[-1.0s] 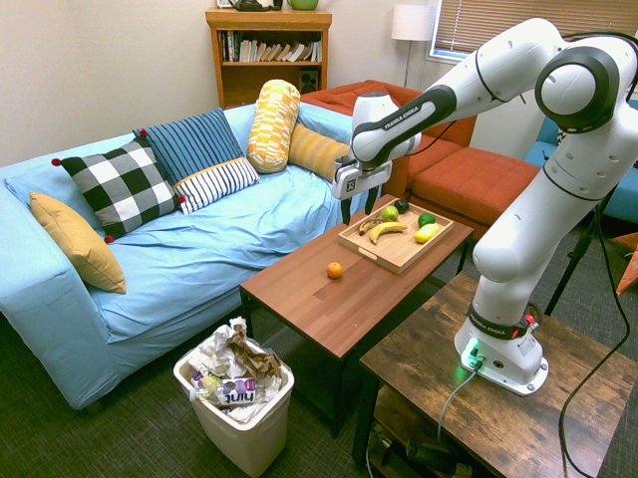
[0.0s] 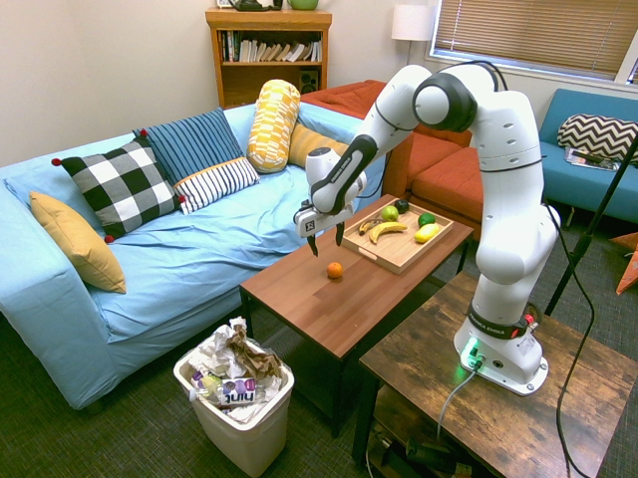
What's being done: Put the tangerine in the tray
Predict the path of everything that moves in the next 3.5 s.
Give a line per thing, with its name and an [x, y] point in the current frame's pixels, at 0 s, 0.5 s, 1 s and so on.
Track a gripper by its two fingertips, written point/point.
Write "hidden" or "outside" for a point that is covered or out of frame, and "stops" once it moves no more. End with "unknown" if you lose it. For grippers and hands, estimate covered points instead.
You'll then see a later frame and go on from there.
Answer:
orange tangerine: [335, 270] [335, 270] [335, 270] [334, 270] [345, 249] [373, 225] [397, 233] [397, 244]
robot gripper: [316, 256]/[338, 246] [319, 266]/[341, 257] [323, 276]/[344, 267] [326, 276]/[341, 270] [340, 254]/[351, 249] [367, 228]/[379, 223] [390, 235]/[404, 233] [391, 246]/[404, 244]

